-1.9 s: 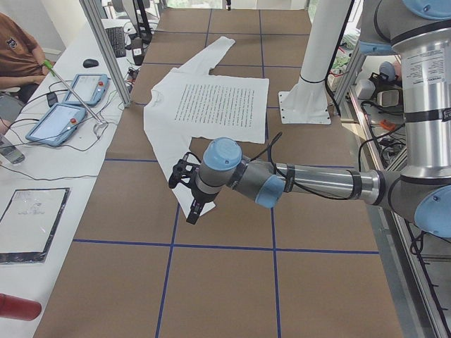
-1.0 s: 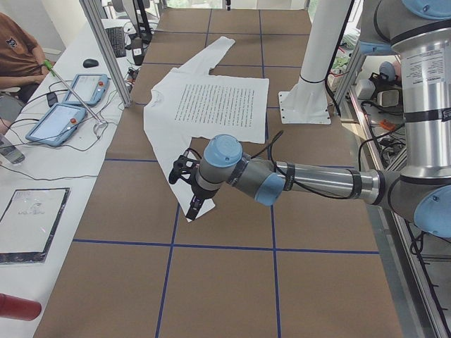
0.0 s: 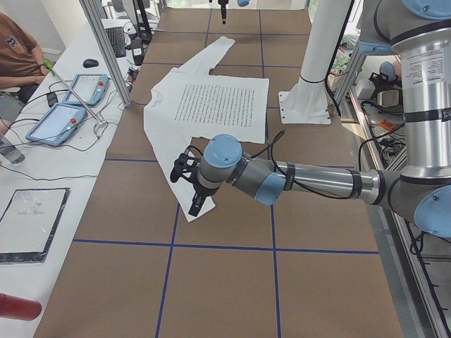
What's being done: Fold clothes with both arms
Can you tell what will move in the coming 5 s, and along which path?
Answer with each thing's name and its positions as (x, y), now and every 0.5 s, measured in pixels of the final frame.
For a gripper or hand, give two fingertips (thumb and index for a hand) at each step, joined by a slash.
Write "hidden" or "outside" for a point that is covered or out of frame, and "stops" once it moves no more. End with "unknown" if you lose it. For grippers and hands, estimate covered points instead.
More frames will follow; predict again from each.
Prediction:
robot's right gripper: (224, 23)/(223, 18) (222, 32)/(222, 27) (222, 36)/(221, 32) (223, 38)/(222, 34) (223, 39)/(223, 36) (222, 38)/(222, 38) (220, 37)/(220, 37) (212, 50)/(212, 50) (201, 69)/(201, 69) (202, 93)/(202, 93) (201, 104)/(202, 104)

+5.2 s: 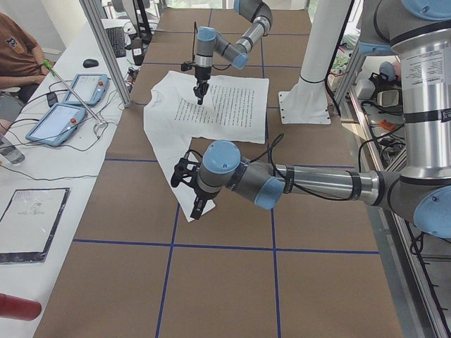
robot's left gripper: (195, 213)/(204, 190) (195, 213)/(203, 189) (191, 215)/(199, 192) (187, 220)/(194, 197) (188, 221)/(193, 201) (185, 220)/(189, 203) (188, 222)/(191, 207) (190, 222)/(193, 208) (191, 223)/(194, 209) (192, 222)/(194, 213) (191, 212)/(191, 211)
robot's right gripper: (200, 104)/(200, 104) (198, 106)/(199, 106) (194, 105)/(196, 104) (194, 90)/(200, 89) (198, 74)/(203, 73) (202, 68)/(206, 66) stops

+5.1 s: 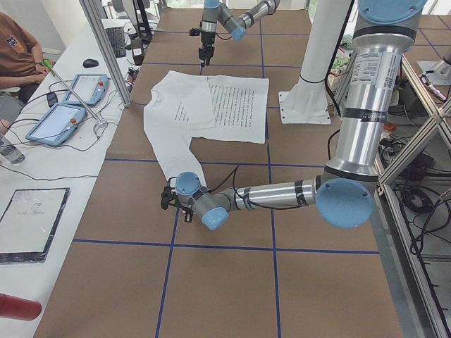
white long-sleeve printed shirt: (199, 119) (202, 114) (205, 110) (207, 105) stops
robot's left gripper: (190, 208)/(190, 208) (191, 162)/(191, 162) (198, 97)/(198, 97) (204, 63)/(204, 63) (213, 66)/(213, 65) (211, 64)/(211, 64) (217, 72)/(215, 61) (219, 81)/(219, 69) (219, 85)/(219, 73) stops
robot's right gripper: (203, 67)/(207, 65) (199, 60)/(205, 59) (199, 47)/(205, 45) (202, 41)/(207, 38) (203, 40)/(208, 37) (203, 40)/(208, 37) (207, 45)/(213, 42) (230, 64)/(238, 62) (251, 74)/(259, 71) (257, 77)/(265, 74) (260, 81)/(268, 77)

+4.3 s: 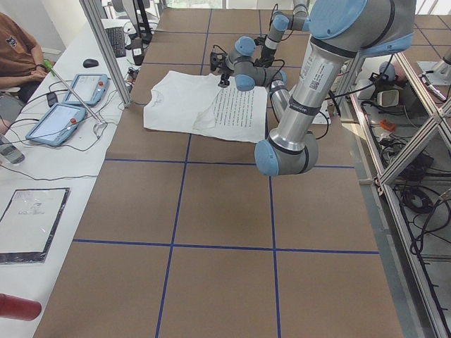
robot's left gripper: (219, 85)/(219, 73) (219, 85)/(219, 73) (219, 85)/(219, 73) (220, 85)/(219, 73) (220, 86)/(219, 74) (232, 97)/(231, 85) (255, 119)/(251, 108) (266, 129)/(260, 118) (269, 135)/(264, 126) (270, 138)/(265, 130) (270, 139)/(266, 132)
robot's right gripper: (255, 75)/(264, 73) (258, 80)/(267, 76) (262, 81)/(270, 77) (264, 81)/(270, 79) (268, 79)/(268, 79) (269, 73)/(269, 73) stops

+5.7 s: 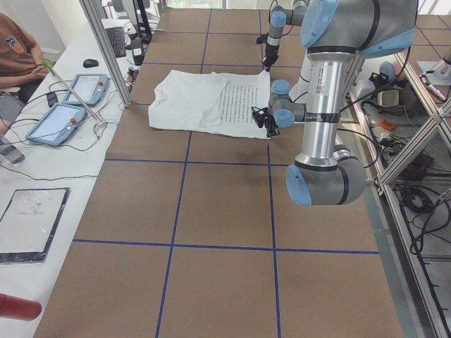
white long-sleeve printed shirt: (212, 103) (214, 102) (216, 101) (214, 101) (209, 101) (204, 101) (197, 101) (192, 101) stops
robot's left gripper: (269, 137)/(268, 135) (269, 133)/(269, 133) (278, 121)/(278, 121) (283, 115)/(282, 114) (271, 106)/(271, 106) (242, 98)/(242, 98) (212, 102)/(212, 102) (187, 112)/(187, 112) (173, 119)/(173, 119) (170, 124)/(170, 124) (169, 126)/(169, 126)
robot's right gripper: (267, 71)/(268, 71) (267, 71)/(267, 71) (268, 69)/(268, 69) (269, 68)/(269, 68) (262, 61)/(262, 61) (238, 53)/(238, 53) (207, 52)/(207, 52) (185, 58)/(186, 58) (180, 66)/(180, 66) (178, 69)/(179, 68) (178, 69)/(178, 69)

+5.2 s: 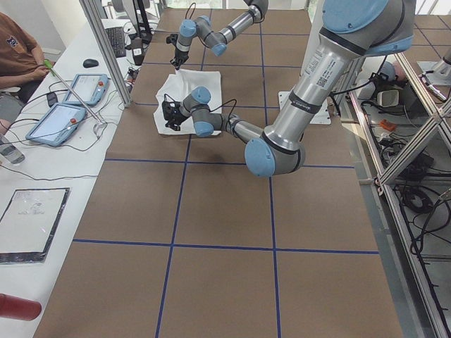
white long-sleeve printed shirt: (189, 103) (188, 104) (187, 104) (187, 105) (187, 105) (187, 105) (189, 103) (206, 97) (234, 90) (236, 90) (238, 90)
hand on the right: (45, 66)/(44, 70) (45, 66)/(44, 70) (45, 66)/(44, 70) (45, 66)/(44, 70) (45, 66)/(44, 70) (45, 66)/(44, 70) (45, 66)/(45, 71) (44, 64)/(43, 69) (42, 59)/(37, 65) outside outside
robot's left gripper: (166, 126)/(166, 126) (166, 130)/(166, 128) (168, 133)/(167, 126) (170, 131)/(169, 124) (171, 131)/(170, 123) (171, 131)/(170, 124) (171, 130)/(170, 123) (178, 115)/(178, 108) (196, 103)/(195, 94) (215, 105)/(212, 95) (232, 115)/(227, 104)
robot's right gripper: (177, 69)/(178, 69) (176, 70)/(178, 69) (175, 69)/(186, 65) (200, 70)/(210, 67) (210, 73)/(221, 70) (215, 76)/(220, 74) (219, 73)/(220, 73) (245, 66)/(245, 66) (281, 71)/(281, 70) (286, 68)/(291, 62) (243, 59)/(254, 54)

